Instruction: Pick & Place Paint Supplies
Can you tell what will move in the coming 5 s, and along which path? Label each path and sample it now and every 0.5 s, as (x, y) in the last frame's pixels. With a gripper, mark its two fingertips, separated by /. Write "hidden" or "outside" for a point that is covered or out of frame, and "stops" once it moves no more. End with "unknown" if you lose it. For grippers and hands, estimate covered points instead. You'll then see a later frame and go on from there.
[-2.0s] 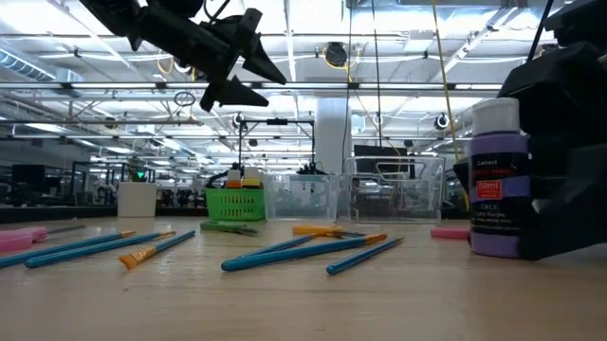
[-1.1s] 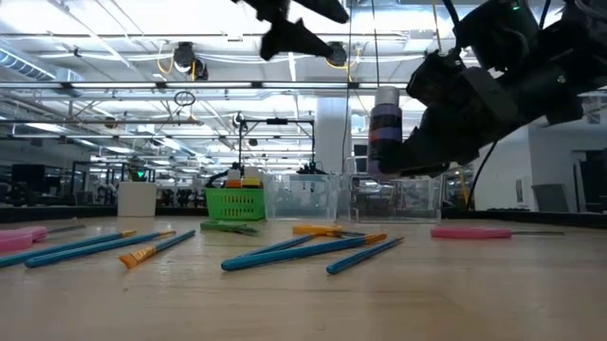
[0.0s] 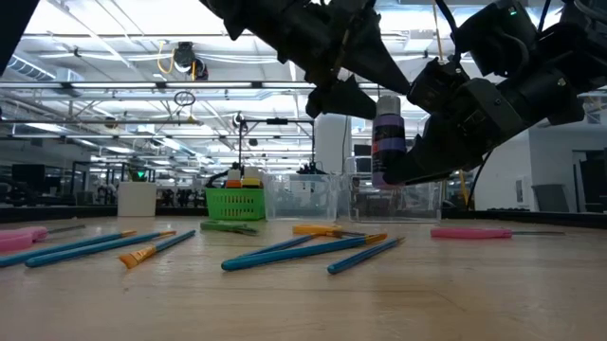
purple paint bottle: (388, 142) (388, 142) (381, 112) (295, 81) (241, 119) (223, 167) (226, 185) (228, 191) stops
robot's left gripper: (386, 114)/(405, 87) (388, 111)/(398, 98) (378, 76)/(385, 66) (295, 35)/(302, 30) (229, 105)/(238, 103) (221, 146)/(230, 144) (226, 166)/(235, 164) (227, 173)/(236, 172) (223, 175)/(243, 171) (231, 137)/(249, 126) (210, 105)/(227, 92)
robot's right gripper: (394, 172)/(392, 175) (394, 172)/(392, 175) (392, 166)/(388, 173) (397, 170)/(392, 181) (396, 170)/(392, 181) (395, 169)/(391, 179) (395, 169)/(391, 179) (395, 169)/(391, 179) (395, 169)/(391, 179) (395, 169)/(391, 179) (430, 184)/(418, 187)

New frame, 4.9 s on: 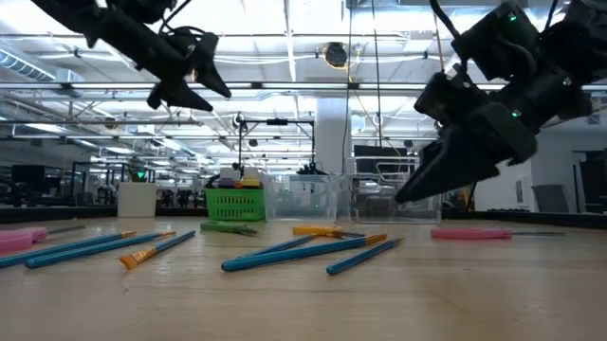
pink scissors: (485, 233) (485, 233) (483, 233) (481, 233) (479, 233) (478, 233) (471, 234) (456, 233) (420, 130) (406, 97) (391, 64)
robot's left gripper: (214, 108)/(231, 95) (203, 115)/(220, 104) (204, 115)/(222, 104) (204, 115)/(222, 104) (204, 115)/(222, 104) (205, 115)/(223, 103) (209, 111)/(226, 98) (209, 111)/(226, 97) (209, 110)/(226, 97) (217, 94)/(234, 80) (227, 75)/(241, 56)
robot's right gripper: (416, 185)/(407, 189) (467, 186)/(453, 186) (471, 220)/(464, 218) (475, 228)/(474, 228) (448, 184)/(448, 184) (469, 192)/(459, 194) (477, 248)/(469, 244) (478, 240)/(478, 240) (410, 104)/(410, 104) (388, 62)/(388, 62) (376, 14)/(376, 14)

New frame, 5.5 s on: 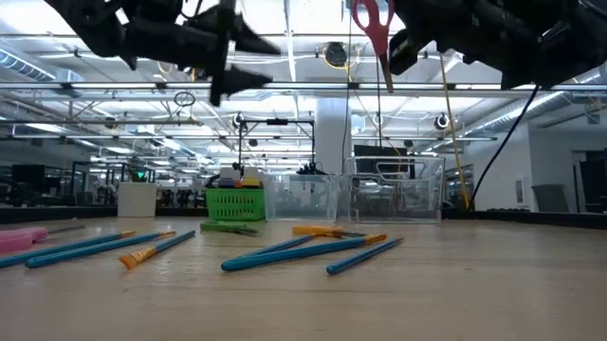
pink scissors: (377, 31) (368, 85) (366, 135) (373, 176) (375, 206) (377, 217) stops
green scissors: (228, 227) (228, 227) (228, 227) (228, 227) (228, 227) (228, 227) (228, 227) (227, 227) (227, 227) (230, 227) (245, 171)
robot's left gripper: (274, 76)/(281, 49) (294, 35)/(290, 2) (294, 40)/(290, 7) (293, 49)/(292, 20) (293, 51)/(292, 23) (290, 46)/(286, 16) (216, 153)/(196, 153) (207, 205)/(181, 216) (214, 225)/(191, 234) (200, 232)/(199, 232) (201, 226)/(200, 226)
robot's right gripper: outside (372, 1)/(372, 1) (357, 121)/(357, 121) (361, 167)/(361, 167) (366, 191)/(367, 192) (361, 168)/(366, 169) (356, 84)/(359, 89) (359, 95)/(360, 100) stops

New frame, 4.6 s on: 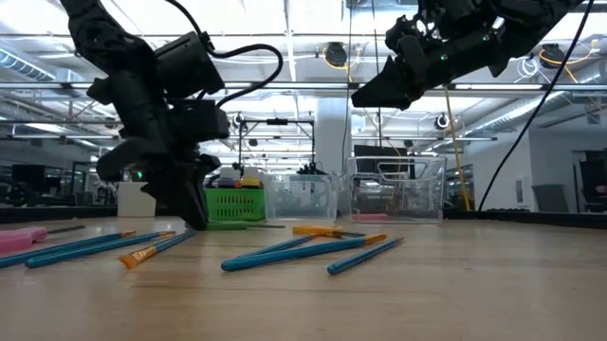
green scissors: (230, 226) (248, 157) (269, 88) (286, 49) (284, 54) (283, 57) (292, 58) (322, 85) (371, 148) (390, 186) (385, 205)
robot's left gripper: (199, 232)/(198, 233) (209, 210)/(208, 210) (273, 77)/(273, 77) (277, 60)/(277, 60) (275, 66)/(275, 66) (275, 68)/(275, 68) (277, 63)/(278, 63) (274, 64)/(281, 61) (272, 73)/(282, 68) stops
robot's right gripper: (360, 97)/(361, 101) (360, 97)/(361, 102) (358, 91)/(359, 98) (319, 68)/(321, 80) (293, 48)/(298, 71) (296, 61)/(297, 67) (296, 63)/(296, 64) (335, 70)/(336, 71) (387, 133)/(388, 133) (398, 164)/(400, 164) (388, 155)/(395, 158)

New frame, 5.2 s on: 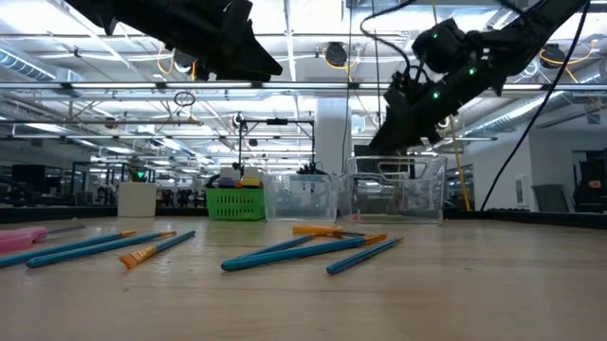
pink scissors: (26, 237) (26, 237) (26, 237) (26, 237) (26, 237) (33, 236) (51, 234) (64, 233) (81, 225) (183, 138) (271, 68)
robot's left gripper: (271, 76)/(282, 69) (279, 79)/(286, 68) (228, 120)/(225, 90) outside outside outside (54, 231)/(51, 239) (67, 235)/(58, 239) (62, 232)/(62, 232) (170, 138)/(170, 138) (266, 65)/(266, 65)
robot's right gripper: (379, 142)/(387, 145) (364, 75)/(367, 83) (369, 48)/(367, 62) (369, 34)/(366, 49) (369, 44)/(365, 55) (363, 50)/(362, 60) (362, 47)/(361, 57) (362, 47)/(361, 57) (363, 50)/(362, 60) (370, 66)/(368, 75) (360, 75)/(361, 85)

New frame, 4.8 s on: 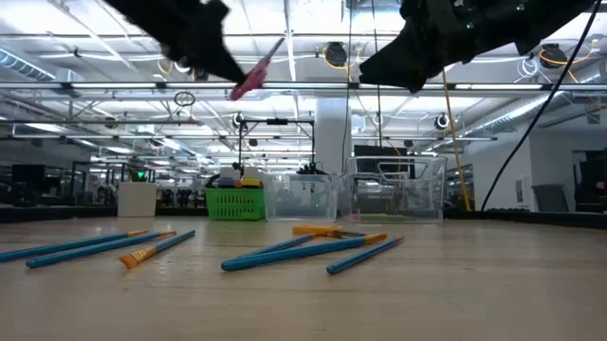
pink scissors: (256, 74) (292, 59) (297, 81) (299, 83) (312, 92) (371, 123) (397, 157) (394, 189) (388, 218) stops
robot's left gripper: (247, 80)/(248, 80) (282, 64)/(282, 64) (287, 81)/(287, 81) (287, 86)/(287, 86) (292, 74)/(297, 75) (284, 69)/(306, 66) (298, 113)/(314, 102) (297, 116)/(315, 103) (312, 143)/(320, 130) (308, 229)/(301, 235) (303, 232)/(303, 233)
robot's right gripper: (367, 70)/(367, 79) (331, 73)/(335, 84) (313, 68)/(320, 84) (302, 93)/(309, 102) (309, 98)/(309, 99) (374, 100)/(374, 101) (402, 153)/(404, 154) (399, 151)/(405, 154) (380, 77)/(382, 89) (383, 63)/(382, 75) (383, 63)/(382, 75)

